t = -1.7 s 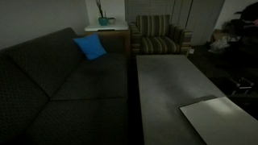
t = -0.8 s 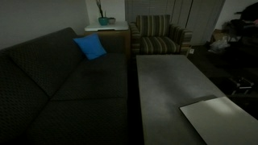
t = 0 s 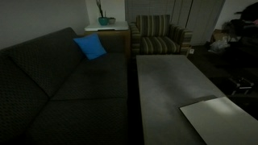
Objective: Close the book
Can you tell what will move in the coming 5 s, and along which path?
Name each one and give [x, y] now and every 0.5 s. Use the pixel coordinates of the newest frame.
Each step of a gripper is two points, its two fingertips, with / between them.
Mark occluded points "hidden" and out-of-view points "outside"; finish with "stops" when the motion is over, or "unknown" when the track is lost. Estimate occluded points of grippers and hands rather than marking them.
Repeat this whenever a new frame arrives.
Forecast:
black two-finger gripper: outside outside outside outside outside [242, 29]/[255, 24] [218, 47]/[240, 42] [206, 88]/[234, 82] [201, 98]/[229, 92] [195, 103]/[220, 97] [189, 109]/[210, 102]

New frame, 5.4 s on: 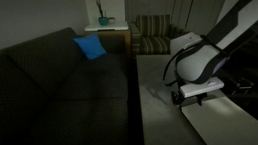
book with white cover and yellow edges: [224, 124] [224, 124] [224, 124] [226, 123] [227, 123] [233, 122] stops
black two-finger gripper: [181, 111]/[200, 106] [180, 116]/[198, 111] [179, 117]/[196, 112] [185, 115]/[201, 109] [190, 113]/[205, 106] [198, 103]/[215, 94] [201, 101]/[221, 93] [203, 103]/[225, 97] [196, 114]/[218, 109] [194, 125]/[214, 118] [193, 115]/[210, 109]

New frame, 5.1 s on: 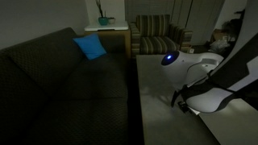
book with white cover and yellow edges: [232, 123] [232, 123] [232, 123] [232, 123] [232, 123] [234, 123] [237, 123] [240, 122] [243, 122] [245, 122] [246, 122]
black two-finger gripper: [193, 114]/[210, 107] [194, 118]/[211, 111] [196, 122]/[213, 115] [197, 123]/[214, 116] [199, 121]/[215, 113] [201, 116]/[216, 108] [208, 111]/[223, 102] [216, 106]/[231, 96] [225, 103]/[240, 93] [241, 113]/[255, 102] [248, 118]/[256, 109]

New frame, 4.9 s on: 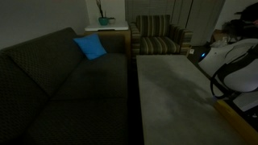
book with white cover and yellow edges: [246, 122] [246, 122] [246, 122] [246, 122] [246, 122] [247, 121] [247, 120] [247, 121] [243, 122] [236, 123] [235, 124]
black two-finger gripper: [248, 118]/[256, 108] [247, 118]/[256, 111] [246, 114]/[256, 111] [245, 112]/[256, 111] [247, 112]/[256, 113] [253, 112]/[256, 114] [254, 109]/[256, 112] [251, 107]/[256, 111] [242, 105]/[256, 112] [235, 107]/[252, 114] [236, 109]/[252, 116]

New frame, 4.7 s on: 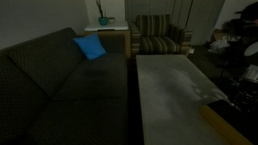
black two-finger gripper: [234, 109]/[252, 116] [237, 109]/[253, 115] [240, 109]/[254, 114] [233, 106]/[251, 114] [225, 104]/[247, 113] [221, 103]/[244, 112] [218, 102]/[241, 111] [217, 99]/[241, 109] [216, 97]/[241, 108] [216, 97]/[245, 106] [213, 95]/[243, 101]

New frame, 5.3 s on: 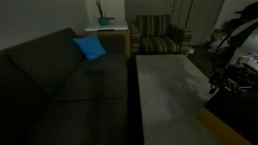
book with white cover and yellow edges: [234, 121] [234, 122] [234, 122] [234, 122] [234, 121] [233, 121] [232, 120] [230, 123] [229, 127] [223, 131] [223, 132]
black two-finger gripper: [211, 93]/[241, 99] [217, 97]/[244, 102] [226, 103]/[249, 108] [233, 101]/[253, 107] [230, 100]/[249, 105] [225, 99]/[242, 103] [219, 103]/[233, 107] [219, 109]/[232, 116] [221, 114]/[234, 127] [221, 120]/[233, 130] [217, 111]/[226, 111]

